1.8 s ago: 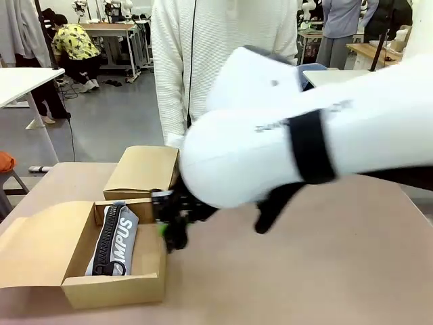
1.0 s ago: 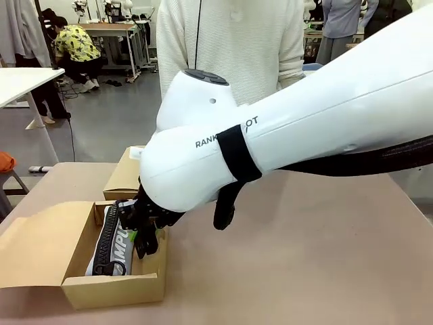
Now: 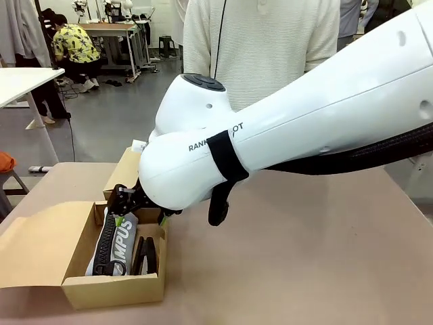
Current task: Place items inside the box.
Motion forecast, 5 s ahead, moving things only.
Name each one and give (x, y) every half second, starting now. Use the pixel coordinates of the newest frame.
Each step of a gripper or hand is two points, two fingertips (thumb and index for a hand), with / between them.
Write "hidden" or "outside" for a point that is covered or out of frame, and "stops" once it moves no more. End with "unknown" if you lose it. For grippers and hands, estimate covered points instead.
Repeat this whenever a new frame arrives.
robot's right gripper: (157, 224)/(119, 223) (182, 218)/(144, 210) (310, 203)/(294, 170) (421, 206)/(426, 162) outside (430, 217)/outside stops

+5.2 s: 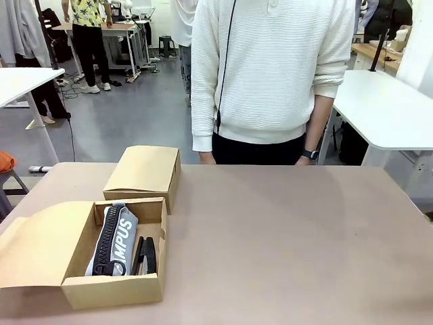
black stapler: (145, 258) (145, 258) (145, 258) (145, 258) (145, 258) (145, 258) (145, 258) (145, 258) (145, 258) (156, 260) (161, 261)
cardboard box with hinged lid: (88, 251) (88, 251) (88, 251) (88, 251) (88, 251) (88, 251) (88, 250) (88, 250) (88, 249) (95, 253) (97, 253)
gray pencil case with black zipper: (114, 243) (114, 243) (114, 243) (114, 243) (114, 243) (114, 243) (114, 243) (114, 243) (114, 243) (124, 246) (129, 249)
robot's left gripper: outside outside outside/(4, 223) outside/(11, 226) outside/(11, 229) outside/(6, 243) outside/(11, 232) (1, 244)/(16, 216) (6, 246)/(21, 218) (14, 252)/(31, 224) (17, 247)/(36, 217)

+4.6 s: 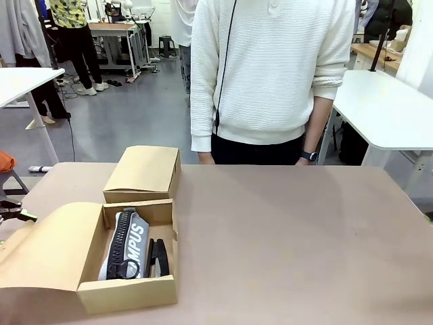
black stapler: (158, 260) (161, 261) (165, 262) (167, 262) (167, 262) (167, 262) (167, 262) (167, 262) (167, 262) (167, 262) hidden
cardboard box with hinged lid: (97, 254) (97, 253) (98, 251) (104, 250) (120, 250) (134, 253) (139, 252) (141, 250) (143, 252) (144, 255) (145, 258)
gray pencil case with black zipper: (126, 247) (129, 249) (133, 252) (135, 253) (135, 253) (135, 253) (135, 253) (135, 253) (135, 253) (135, 253) hidden
human hand on the left: (216, 178)/(209, 192) (215, 178)/(209, 192) (215, 178)/(208, 192) (214, 178)/(208, 192) (215, 178)/(208, 192) (216, 180)/(209, 193) (219, 180)/(212, 194) (223, 181)/(216, 194) (228, 180)/(222, 194) (232, 180)/(225, 193) (232, 179)/(225, 193)
human hand on the right: (290, 181)/(295, 194) (290, 181)/(295, 194) (290, 181)/(294, 194) (290, 181)/(295, 195) (290, 182)/(295, 195) (292, 183)/(296, 196) (295, 184)/(300, 197) (300, 184)/(305, 197) (305, 183)/(310, 197) stops
robot's left gripper: (15, 253)/(33, 224) (17, 246)/(36, 216) (18, 227)/(36, 192) (26, 209)/(42, 172) (44, 171)/(52, 132) (82, 190)/(97, 152) (101, 187)/(112, 152) (119, 189)/(129, 154) (120, 192)/(130, 158) (139, 223)/(151, 191) (135, 243)/(150, 212)

